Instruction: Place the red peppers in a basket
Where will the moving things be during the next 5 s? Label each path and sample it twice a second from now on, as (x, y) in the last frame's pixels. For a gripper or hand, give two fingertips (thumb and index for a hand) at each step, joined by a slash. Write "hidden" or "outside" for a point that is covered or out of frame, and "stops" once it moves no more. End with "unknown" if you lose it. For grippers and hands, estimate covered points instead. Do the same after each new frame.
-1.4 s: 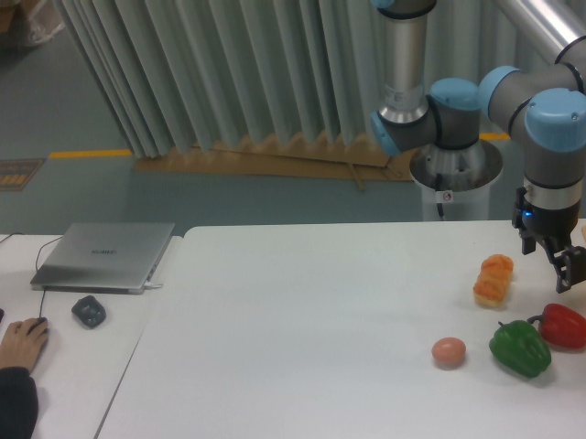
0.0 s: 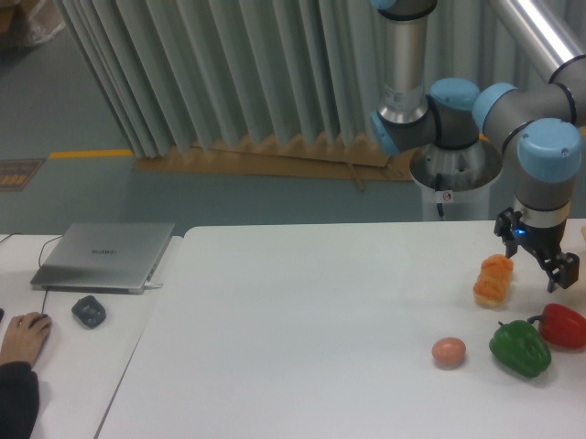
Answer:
red bell pepper: (563, 327) (563, 327) (563, 327) (563, 327) (563, 327) (563, 327) (563, 327) (559, 328) (555, 327) (548, 311) (565, 276)
human hand: (6, 334)/(20, 316) (6, 334)/(20, 316) (6, 334)/(20, 316) (6, 334)/(20, 316) (6, 334)/(20, 316) (5, 334)/(19, 316) (4, 334)/(17, 316) (0, 330)/(6, 314) outside outside outside
gripper: (551, 288)/(511, 257) (569, 296)/(546, 255) outside/(568, 270) outside/(579, 298) (584, 340)/(563, 297) (584, 343)/(560, 300) (583, 346)/(556, 304) (576, 343)/(556, 313) (574, 339)/(557, 314) (565, 324)/(548, 299) (579, 290)/(560, 266)

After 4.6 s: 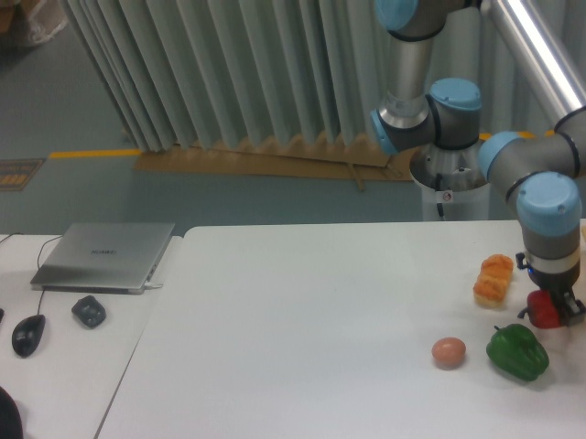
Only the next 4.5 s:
red bell pepper: (547, 309) (568, 272) hidden hidden hidden hidden hidden hidden hidden hidden
gripper: (564, 321)/(547, 296) (584, 286)/(566, 261) outside outside outside outside outside outside outside outside

